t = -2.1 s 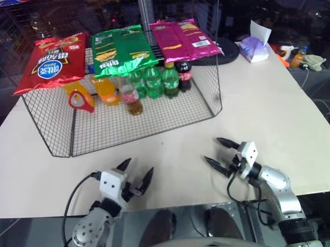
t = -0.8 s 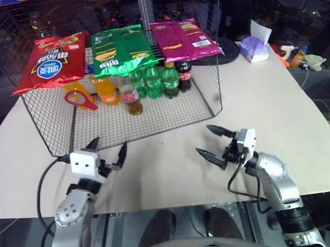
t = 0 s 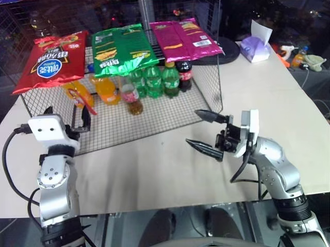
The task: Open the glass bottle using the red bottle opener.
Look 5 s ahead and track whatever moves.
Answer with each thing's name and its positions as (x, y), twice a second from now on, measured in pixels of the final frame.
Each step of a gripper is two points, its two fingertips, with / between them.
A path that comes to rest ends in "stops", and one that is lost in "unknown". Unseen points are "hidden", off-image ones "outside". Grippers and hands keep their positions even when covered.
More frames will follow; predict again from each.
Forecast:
red bottle opener: (84, 101) (80, 100) (78, 100) (81, 98) (82, 96) (92, 99) (136, 117) (171, 126) (175, 130) (174, 133) (180, 129)
left gripper: (52, 106)/(86, 104) (59, 103)/(91, 102) (65, 96)/(94, 93) (78, 92)/(83, 92) (81, 92)/(85, 91) (92, 95)/(95, 94) (136, 114)/(140, 115) (171, 123)/(175, 125) (176, 127)/(181, 129) (176, 128)/(182, 131) (167, 124)/(178, 131)
right gripper: (194, 111)/(185, 139) (193, 111)/(184, 139) (194, 113)/(184, 142) (194, 118)/(184, 147) (194, 121)/(184, 148) (195, 121)/(184, 147) (193, 122)/(181, 141) (182, 128)/(177, 145) (186, 138)/(181, 147) (185, 141)/(181, 148) (188, 139)/(185, 144)

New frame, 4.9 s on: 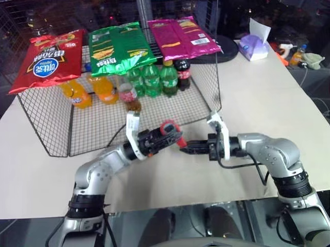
red bottle opener: (173, 134) (207, 109) (213, 102) (214, 103) (214, 101) (214, 99) (215, 99) (214, 99) (213, 101) (207, 97) (193, 91)
glass bottle: (128, 94) (129, 94) (130, 93) (132, 95) (144, 108) (156, 120) (157, 124) stops
metal bottle cap: hidden hidden hidden hidden hidden (156, 99) (153, 103) stops
left gripper: (173, 127)/(183, 133) (143, 113)/(159, 122) (107, 90)/(131, 95) (117, 86)/(139, 89) (134, 97)/(153, 102) (152, 107)/(167, 116) (153, 113)/(174, 125) (152, 111)/(174, 123) (149, 104)/(169, 114) (150, 102)/(165, 107) (150, 102)/(164, 106)
right gripper: (183, 143)/(179, 149) (210, 121)/(207, 125) (214, 114)/(211, 117) (215, 115)/(212, 118) (215, 113)/(212, 116) (216, 112)/(213, 115) (216, 111)/(213, 114) (216, 112)/(213, 115) (215, 114)/(212, 116) (211, 108)/(207, 111) (200, 99)/(197, 104)

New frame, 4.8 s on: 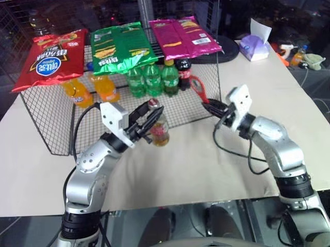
red bottle opener: (199, 89) (185, 94) (171, 99) (160, 103) (161, 104) (161, 105) (161, 103) (160, 100) (161, 92) (168, 79) (172, 79)
metal bottle cap: (153, 103) (153, 103) (153, 104) (153, 104) (153, 104) (153, 104) (153, 103) (154, 103) (153, 104) (157, 107) (178, 122)
left gripper: (150, 101)/(164, 106) (150, 102)/(163, 107) (150, 102)/(163, 108) (150, 103)/(162, 109) (149, 103)/(162, 109) (149, 103)/(161, 110) (149, 103)/(162, 109) (150, 103)/(164, 107) (150, 103)/(165, 107) (150, 103)/(166, 108) (149, 108)/(170, 115)
right gripper: (205, 99)/(202, 103) (193, 100)/(191, 105) (181, 101)/(180, 107) (171, 101)/(171, 108) (172, 100)/(172, 107) (172, 101)/(172, 108) (172, 98)/(173, 105) (173, 93)/(174, 100) (175, 85)/(176, 93) (182, 74)/(182, 83) (185, 75)/(185, 84)

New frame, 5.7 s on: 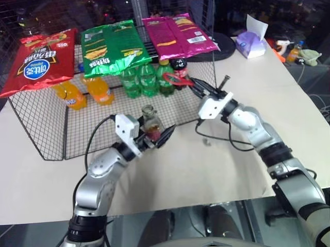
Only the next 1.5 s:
red bottle opener: (177, 80) (196, 93) (193, 94) (191, 114)
metal bottle cap: (206, 142) (202, 140) (202, 146) (198, 147)
left gripper: (147, 115)/(176, 125) (147, 123)/(171, 135) (145, 120)/(169, 132) (142, 127)/(161, 142)
right gripper: (190, 78)/(189, 85) (204, 99)/(201, 103) (201, 100)/(197, 104) (200, 122)/(196, 127)

